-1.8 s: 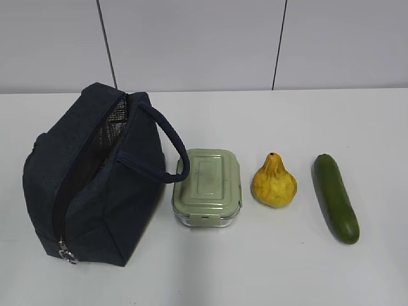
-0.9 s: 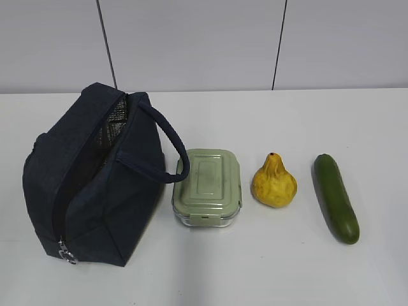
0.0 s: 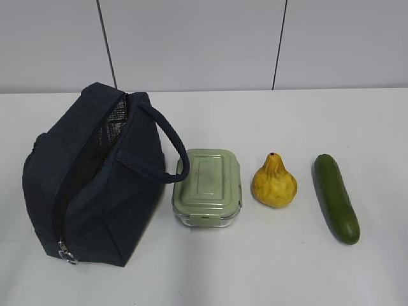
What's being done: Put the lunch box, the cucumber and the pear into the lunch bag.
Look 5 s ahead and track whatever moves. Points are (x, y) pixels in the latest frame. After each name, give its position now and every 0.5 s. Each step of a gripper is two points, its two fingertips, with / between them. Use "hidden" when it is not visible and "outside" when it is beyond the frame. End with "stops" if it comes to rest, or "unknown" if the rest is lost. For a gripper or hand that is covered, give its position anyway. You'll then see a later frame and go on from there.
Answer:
green cucumber: (337, 198) (337, 198) (337, 198) (335, 198) (332, 198) (330, 198) (340, 163) (322, 132) (248, 99) (129, 71) (98, 105)
robot's left gripper: outside outside outside outside outside outside outside (35, 176)/(53, 177) (53, 179)/(53, 179) (58, 175)/(58, 175) (58, 173)/(58, 173)
robot's right gripper: outside outside (353, 176)/(389, 176) (327, 187)/(360, 186) (316, 195)/(347, 194) (314, 208)/(341, 207) (327, 190)/(348, 187) (328, 134)/(350, 132) (232, 121)/(252, 122) (102, 71)/(128, 78) (77, 122)/(101, 126)

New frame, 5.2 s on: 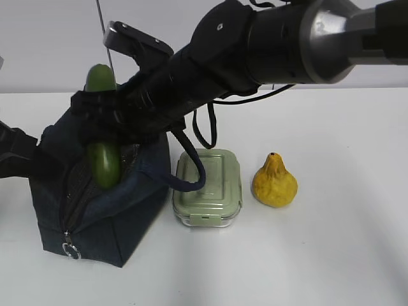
green cucumber: (103, 126) (103, 139) (104, 152) (104, 162) (103, 164) (103, 164) hidden hidden hidden hidden hidden
yellow pear: (274, 182) (274, 182) (274, 182) (274, 182) (274, 182) (274, 182) (247, 117) (178, 102) (101, 124) hidden hidden
robot's left gripper: (58, 172)/(58, 172) (59, 169)/(59, 169) (59, 167)/(59, 167) (57, 169)/(57, 169) (56, 167)/(57, 167) (56, 167)/(57, 167) (56, 166)/(56, 166) stops
robot's right gripper: (87, 136)/(111, 139) (118, 168)/(144, 166) (101, 158)/(139, 150) (186, 108)/(222, 93) (258, 154)/(289, 140) (259, 180)/(283, 168) (258, 121)/(268, 117) (145, 59)/(156, 55) (102, 116)/(113, 110) (95, 142)/(128, 125) (185, 84)/(216, 82)

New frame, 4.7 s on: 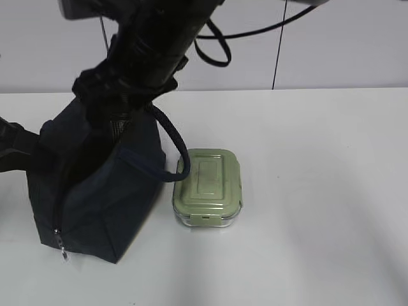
lunch box with green lid: (207, 187) (207, 187) (207, 187) (207, 187) (207, 187) (210, 186) (223, 182) (236, 177) (236, 135) (181, 70) (109, 72)
robot's right gripper: (97, 118)/(131, 103) (224, 129)/(251, 132) (229, 158)/(248, 170) (226, 172)/(245, 184) (225, 171)/(244, 183) (218, 178)/(234, 193) (217, 184)/(230, 198) (238, 177)/(246, 188) (260, 130)/(267, 141) (198, 61)/(207, 72) (120, 68)/(137, 76)

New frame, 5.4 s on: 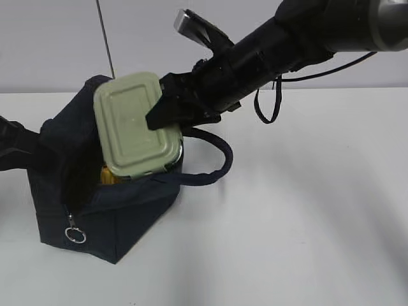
lunch box with green lid: (138, 126) (133, 139) (114, 150) (102, 159) hidden hidden hidden hidden hidden hidden hidden
navy zippered lunch bag: (104, 172) (104, 172) (103, 171) (100, 171) (96, 171) stops
robot's left gripper: (55, 163)/(55, 163) (55, 160)/(55, 160) (55, 160)/(55, 160) (55, 161)/(55, 161) (55, 161)/(55, 161) (44, 158)/(64, 158) (5, 130)/(32, 133) outside outside stops
robot's right gripper: (151, 119)/(167, 122) (145, 144)/(164, 145) (120, 145)/(142, 147) (100, 127)/(129, 129) (122, 120)/(151, 119) (134, 133)/(161, 128) (154, 107)/(182, 99) (158, 192)/(184, 175) (100, 265)/(128, 236) (67, 287)/(94, 260) (45, 284)/(72, 258)

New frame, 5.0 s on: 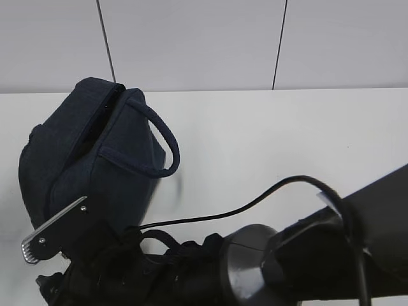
robot's left gripper: outside outside outside outside outside outside outside outside outside outside outside/(5, 171)
robot's right gripper: (44, 283)/(71, 257) (47, 284)/(69, 262) (45, 279)/(66, 261) (59, 266)/(66, 259) (64, 261)/(64, 261) (46, 237)/(46, 237) (35, 208)/(35, 208) (32, 199)/(32, 199) (39, 196)/(39, 196) stops

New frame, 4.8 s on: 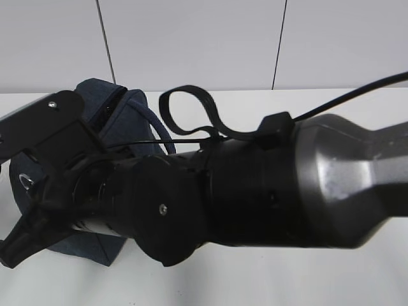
robot's left gripper: outside (6, 174)/(17, 170) (30, 179)/(31, 179) (31, 178)/(31, 178) (31, 176)/(31, 175) (32, 178)/(32, 178) (32, 179)/(32, 179) stops
robot's right gripper: (37, 196)/(37, 196) (37, 195)/(37, 195) (37, 194)/(37, 194) (25, 165)/(25, 165) (82, 118)/(82, 118) (106, 82)/(106, 82) (136, 77)/(136, 77) (143, 70)/(143, 70) (156, 69)/(156, 69) (155, 80)/(155, 80) (160, 90)/(160, 90)

